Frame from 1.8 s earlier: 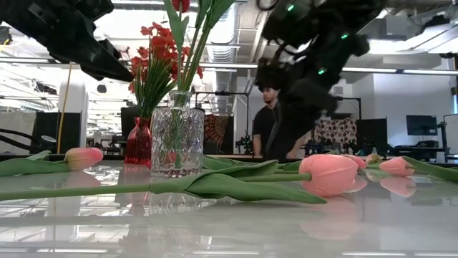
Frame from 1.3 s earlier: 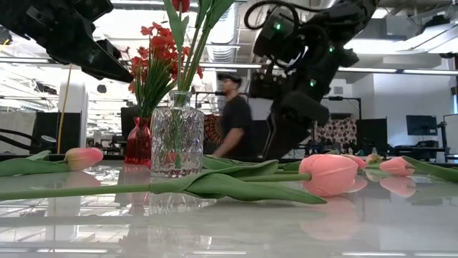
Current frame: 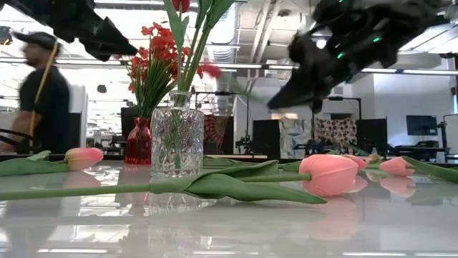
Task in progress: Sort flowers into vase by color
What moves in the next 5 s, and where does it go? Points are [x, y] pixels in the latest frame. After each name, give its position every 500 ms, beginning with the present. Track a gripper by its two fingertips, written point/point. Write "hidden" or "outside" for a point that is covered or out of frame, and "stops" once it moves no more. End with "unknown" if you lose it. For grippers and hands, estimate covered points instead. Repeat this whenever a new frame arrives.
red tulip: [243, 89] hidden hidden hidden hidden [271, 4] [251, 11] [243, 15] [245, 14] [244, 12] hidden
robot's left gripper: [135, 52]/[127, 44] [123, 20]/[110, 6] outside outside outside outside outside outside outside outside outside
robot's right gripper: [269, 110]/[269, 110] [286, 9]/[286, 9] outside outside outside outside outside outside outside outside outside

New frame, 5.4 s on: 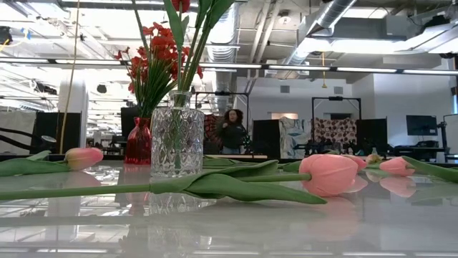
red tulip: [141, 29] [155, 38] [166, 44] [170, 47] [175, 64] [177, 67] [179, 65] stops
robot's left gripper: outside outside outside outside [182, 3]/[182, 3] [186, 16]/[186, 16] [186, 17]/[181, 8] [154, 20]/[141, 4] [102, 54]/[85, 39] [86, 52]/[64, 34] [74, 23]/outside
robot's right gripper: outside outside outside outside outside outside outside outside outside outside/[252, 26] [238, 65]/[241, 93]

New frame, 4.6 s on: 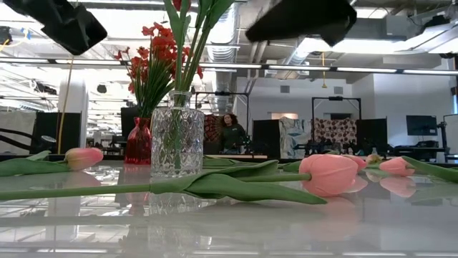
pink tulip: [215, 182] [215, 182] [215, 182] [215, 182] [215, 182] [215, 182] [215, 182] [222, 183] [236, 134] hidden hidden
robot's left gripper: [82, 49]/[58, 29] [72, 15]/outside [91, 86]/[46, 61] [147, 149]/[124, 142] [153, 150]/[134, 146] [153, 164]/[135, 165] [142, 202]/[122, 215] [130, 211]/[129, 211] [158, 167]/[158, 167] [183, 33]/[183, 33] outside
robot's right gripper: outside/[253, 41] [224, 64]/[231, 93] [218, 61]/[226, 90] [313, 78]/[293, 110] [352, 71]/[321, 106] [354, 50]/[321, 97] [354, 48]/[321, 96] [358, 46]/[324, 97] [414, 20]/[352, 92] outside/[388, 81] outside/[385, 81]

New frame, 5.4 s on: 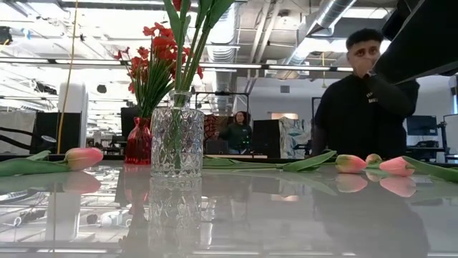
robot's right gripper: outside/[385, 81] outside/[384, 82] outside/[371, 86] [417, 13]/[353, 90] [418, 12]/[354, 90] [405, 15]/[349, 91] [404, 14]/[349, 91] [357, 34]/[327, 96] [360, 33]/[328, 98] [358, 34]/[328, 98] [377, 31]/[337, 102]

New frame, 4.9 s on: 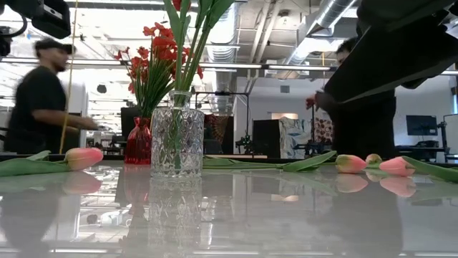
pink tulip: [422, 168] [422, 168] [422, 168] [422, 168] [422, 168] [422, 168] [420, 169] [416, 169] [410, 154] [395, 94] [405, 24]
robot's left gripper: outside outside outside outside [51, 52]/[40, 40] [42, 68]/[29, 59] [40, 61]/[24, 49] [38, 61]/[22, 49] [38, 61]/[21, 49] [42, 38]/[20, 22] [47, 17]/outside
robot's right gripper: [371, 32]/[334, 101] [385, 37]/[340, 112] [373, 44]/[334, 115] outside/[380, 72] [440, 65]/[437, 81] outside outside outside outside outside [370, 4]/[370, 5]

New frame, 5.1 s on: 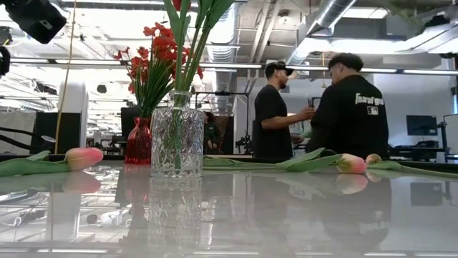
robot's left gripper: [48, 14]/outside [54, 12]/outside [54, 12]/outside [62, 20]/[46, 4] [67, 27]/[52, 14] [64, 26]/[48, 13] [64, 27]/[49, 13] [67, 27]/[53, 14] stops

